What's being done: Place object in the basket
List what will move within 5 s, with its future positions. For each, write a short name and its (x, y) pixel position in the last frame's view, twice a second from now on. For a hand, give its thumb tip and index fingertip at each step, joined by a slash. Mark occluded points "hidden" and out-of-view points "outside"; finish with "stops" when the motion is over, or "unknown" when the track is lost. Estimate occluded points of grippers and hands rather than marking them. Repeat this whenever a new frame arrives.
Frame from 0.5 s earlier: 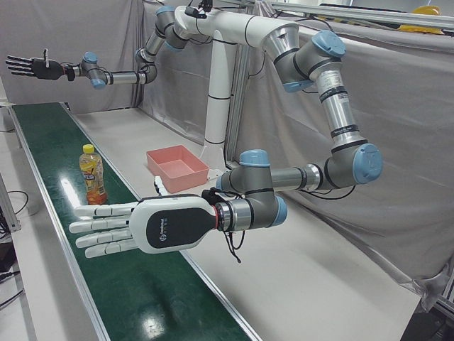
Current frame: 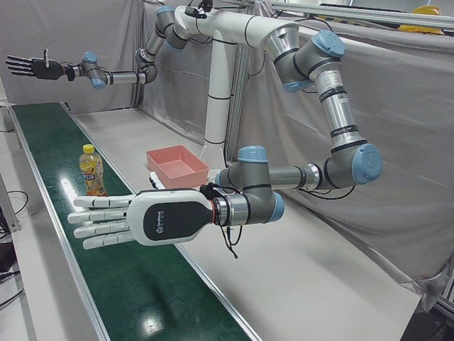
tea bottle with yellow cap: (93, 176) (93, 176) (93, 176) (93, 176) (93, 176) (93, 176) (93, 176) (94, 176) (97, 173) (104, 162) (111, 152)
right robot hand: (152, 173)/(74, 201) (146, 174)/(73, 196) (140, 174)/(72, 191) (135, 173)/(70, 186) (129, 167)/(65, 182) (123, 162)/(61, 178) (117, 158)/(61, 173) (114, 160)/(72, 169) (112, 160)/(82, 163) (118, 151)/(92, 154) (124, 142)/(102, 145)

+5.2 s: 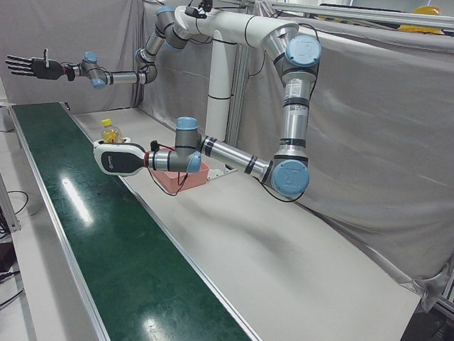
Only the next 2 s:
tea bottle with yellow cap: (114, 148) (143, 138) (160, 140) (172, 145) (177, 156)
right robot hand: (126, 139)/(106, 141) (153, 132)/(137, 134) (168, 133)/(154, 135) (178, 137)/(165, 139) (178, 139)/(159, 144)

